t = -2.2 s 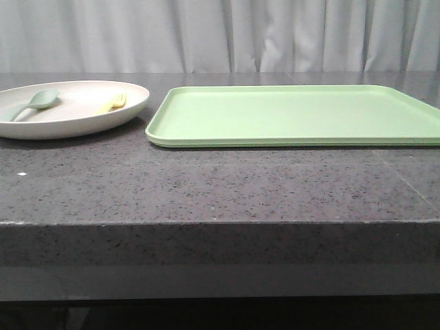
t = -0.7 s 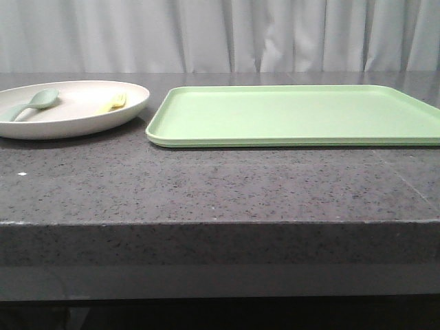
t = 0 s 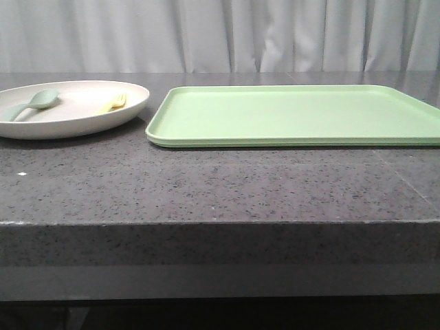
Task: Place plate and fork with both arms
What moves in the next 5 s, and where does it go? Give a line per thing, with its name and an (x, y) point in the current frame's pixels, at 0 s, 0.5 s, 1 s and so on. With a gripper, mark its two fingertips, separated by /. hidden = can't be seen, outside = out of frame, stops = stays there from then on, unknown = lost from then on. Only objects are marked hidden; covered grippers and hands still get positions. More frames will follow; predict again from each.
cream round plate: (63, 109) (63, 109) (63, 109) (63, 109) (63, 109) (63, 109) (63, 109) (63, 109) (63, 109) (63, 109) (79, 80)
yellow plastic fork: (111, 105) (111, 105) (111, 105) (111, 105) (111, 105) (111, 105) (111, 105) (111, 105) (111, 105) (111, 105) (121, 83)
pale green spoon: (30, 105) (30, 105) (30, 105) (30, 105) (30, 105) (30, 105) (30, 105) (30, 105) (30, 105) (30, 105) (46, 72)
robot's left gripper: outside outside outside outside outside outside outside outside outside outside (3, 88)/(5, 87)

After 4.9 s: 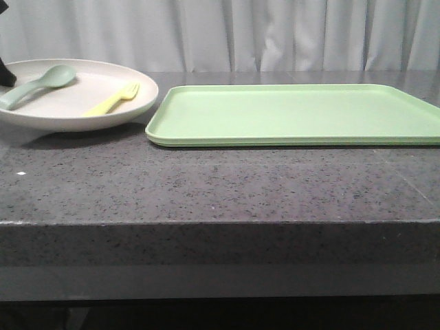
cream round plate: (71, 95) (112, 18) (215, 25) (277, 49) (296, 97) (294, 106) stops
yellow plastic fork: (111, 100) (164, 10) (260, 19) (314, 48) (331, 100) (328, 107) stops
pale green spoon: (38, 85) (82, 16) (178, 19) (233, 46) (252, 91) (250, 100) stops
robot's left gripper: outside (44, 40)/(45, 39) (146, 36)/(148, 35) (203, 63)/(205, 62) (224, 109)/(226, 108) (213, 123)/(234, 113) (170, 10)/(200, 2) outside outside stops
robot's right gripper: outside outside outside outside outside outside outside outside (429, 22)/outside (366, 63)/(419, 72) (351, 94)/(393, 98)

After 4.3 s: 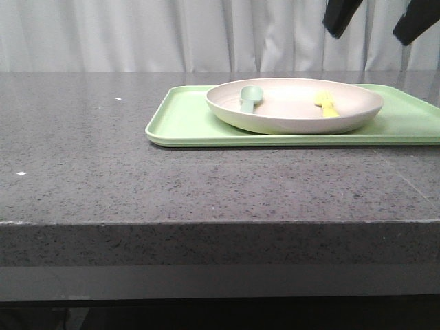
yellow plastic fork: (328, 107) (328, 107) (328, 107) (328, 107) (328, 107) (328, 97) (366, 48) hidden (423, 61) (413, 109) (412, 115)
robot's right gripper: (380, 44)/(434, 55) (350, 85)/(402, 91) (345, 97)/(368, 100) (340, 110)/(362, 113) (339, 122)/(361, 125) (342, 122)/(354, 123) (355, 49)/(367, 50) outside outside (423, 130)/(438, 132) (417, 100)/outside

